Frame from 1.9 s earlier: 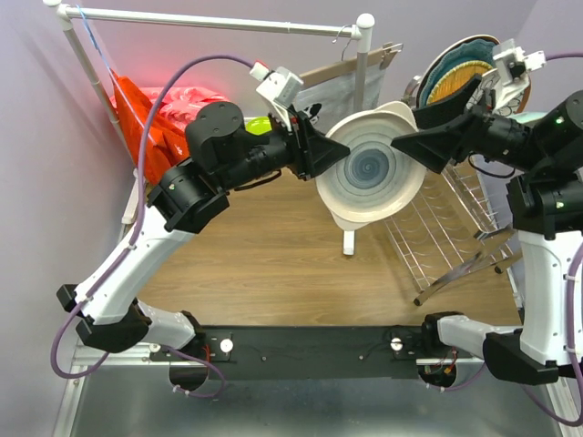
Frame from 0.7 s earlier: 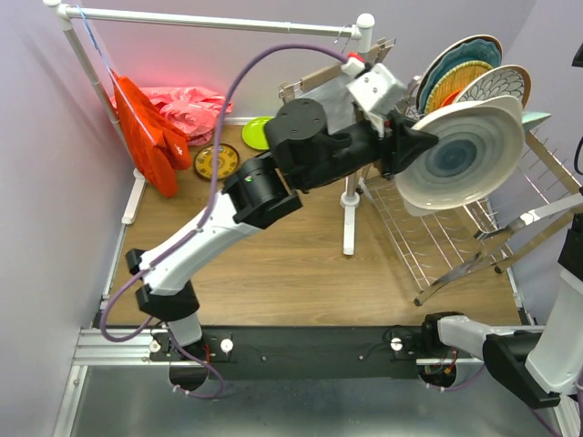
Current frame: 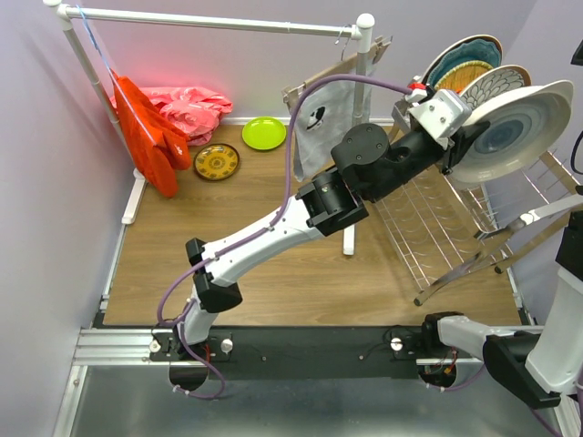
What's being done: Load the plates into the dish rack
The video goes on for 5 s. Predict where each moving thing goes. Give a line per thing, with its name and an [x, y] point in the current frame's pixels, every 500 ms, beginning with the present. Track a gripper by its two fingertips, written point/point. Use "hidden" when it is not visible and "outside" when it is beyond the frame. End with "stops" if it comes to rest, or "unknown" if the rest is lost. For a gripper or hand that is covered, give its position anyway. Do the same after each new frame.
cream plate with blue spiral: [510, 134] [524, 125] [523, 132] [523, 139] [523, 140] [522, 144] [522, 147] [521, 148] stops
robot's left gripper: [478, 110]/[487, 118] [492, 104]/[500, 112] [491, 106]/[499, 114] [493, 117]/[500, 125] [494, 118]/[501, 125] [497, 123]/[504, 130] [497, 125]/[504, 132] [498, 129]/[504, 136] stops
robot's right gripper: outside outside outside outside [553, 27]/outside [553, 34]/outside [552, 38]/outside [549, 38]/outside [548, 40]/outside stops

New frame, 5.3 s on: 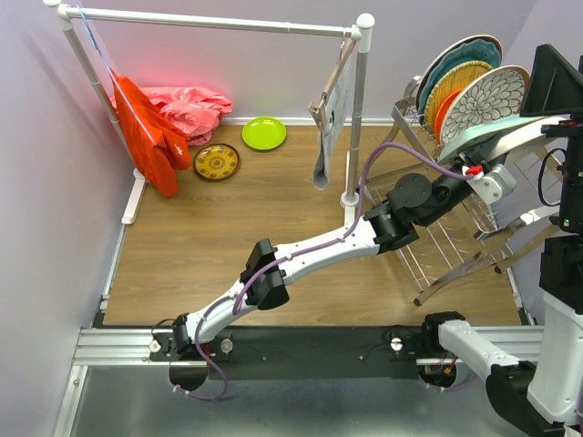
robot's left gripper: [500, 132]/[506, 139] [501, 133]/[507, 141] [501, 134]/[509, 143] [499, 135]/[509, 146] [488, 136]/[499, 144] [484, 132]/[507, 151] [486, 130]/[514, 154] [478, 117]/[509, 142] [422, 136]/[454, 161] [316, 182]/[342, 194] [258, 169]/[277, 163]
robot's right gripper: [546, 42]/outside [548, 42]/outside [549, 43]/outside [551, 45]/outside [549, 45]/outside [548, 46]/outside [550, 46]/outside [556, 46]/outside [493, 73]/[555, 45] [405, 157]/[430, 112] [391, 169]/[409, 137]

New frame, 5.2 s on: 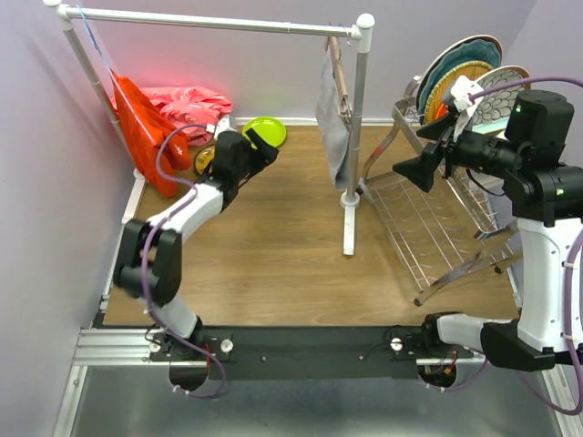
lime green plate: [264, 133] [264, 133] [265, 134] [268, 136] [271, 138] [289, 164] [330, 186] [357, 181] [375, 177] [393, 176] [410, 174]
robot's left gripper: [261, 160]/[277, 150] [262, 153]/[272, 140] [253, 154]/[260, 142] [255, 147]/[255, 147] [253, 151]/[253, 151] [263, 174]/[263, 174] [297, 194]/[297, 194] [324, 184]/[324, 184] [334, 183]/[334, 183] [347, 172]/[359, 181] [370, 150]/[383, 176]
robot's right gripper: [394, 165]/[416, 134] [402, 147]/[431, 118] [410, 141]/[445, 114] [417, 132]/[456, 105] [421, 130]/[462, 104] [417, 129]/[454, 102] [390, 160]/[406, 132] [396, 182]/[410, 153] [400, 169]/[414, 151] [412, 160]/[412, 160] [443, 159]/[443, 159]

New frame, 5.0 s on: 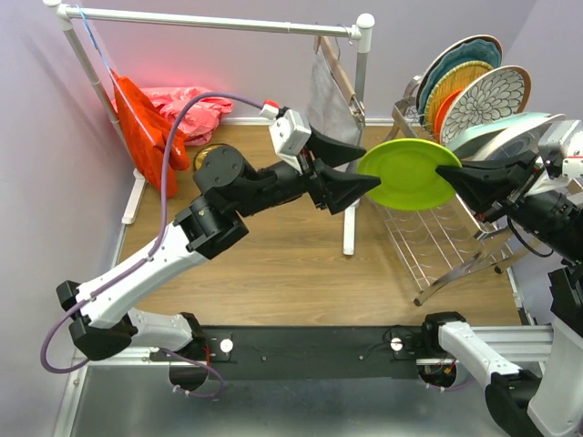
lime green plate: [410, 174] [431, 166] [453, 159] [485, 157] [520, 157] [527, 154] [526, 149] [524, 151] [521, 151] [522, 160] [521, 167]
robot's left gripper: [368, 152]/[381, 178] [392, 143]/[397, 157] [419, 135]/[419, 136] [442, 137]/[442, 137] [468, 140]/[468, 140] [505, 151]/[505, 151] [499, 145]/[499, 145] [489, 146]/[489, 146] [486, 150]/[486, 150] [487, 164]/[487, 164] [487, 171]/[487, 171]
robot's right gripper: [442, 160]/[442, 160] [463, 150]/[463, 150] [489, 149]/[489, 149] [509, 144]/[540, 135] [550, 127]/outside outside outside outside outside outside outside

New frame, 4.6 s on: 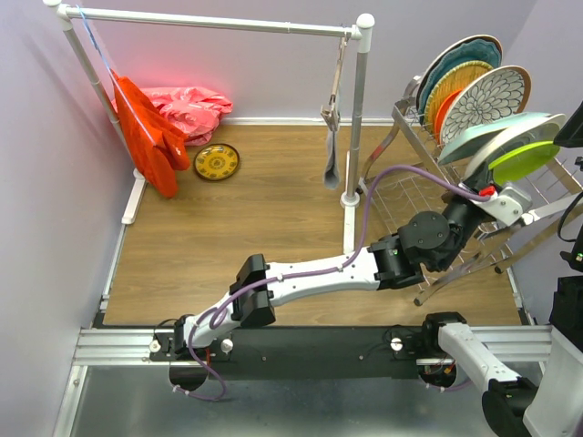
lime green plate: [522, 163] [520, 168] [519, 170] [515, 173] [510, 171] stops
robot's left gripper: [487, 164]/[487, 164] [487, 171]/[487, 171] [487, 171]/[487, 171] [482, 167]/[493, 176] [473, 164]/[492, 179] [429, 163]/[455, 181] [297, 175]/[317, 177] [241, 194]/[253, 182] [232, 184]/[234, 168] [226, 165]/[226, 152] [223, 179]/[223, 164]
robot's right gripper: outside outside outside outside outside [510, 98]/[577, 82] [403, 157]/[428, 118] [405, 155]/[431, 117] [416, 151]/[449, 115] [425, 144]/[463, 109] [428, 141]/[469, 106]

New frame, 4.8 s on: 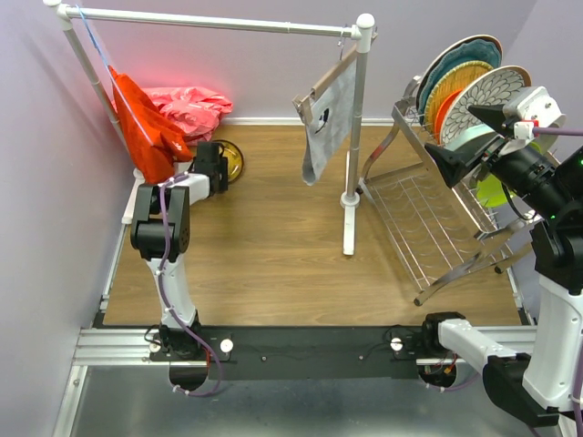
yellow patterned plate with brown rim: [221, 162] [223, 164] [224, 167] [226, 167] [228, 164] [233, 167] [245, 178] [286, 193] [318, 190] [349, 186] [364, 185]
robot's left gripper: [224, 179]/[224, 164] [225, 181]/[225, 164] [224, 178]/[225, 161] [226, 185]/[226, 173] [225, 186]/[226, 176] [225, 178]/[225, 178] [232, 198]/[232, 198] [265, 208]/[265, 208] [305, 226]/[305, 226] [330, 197]/[330, 197] [331, 204]/[339, 209]
robot's right gripper: [428, 141]/[468, 107] [430, 141]/[472, 107] [430, 144]/[471, 111] [432, 144]/[475, 111] [434, 142]/[478, 110] [438, 141]/[483, 108] [443, 148]/[490, 113] [405, 170]/[429, 134] [383, 181]/[393, 161] [376, 188]/[385, 177] [379, 171]/[379, 171]

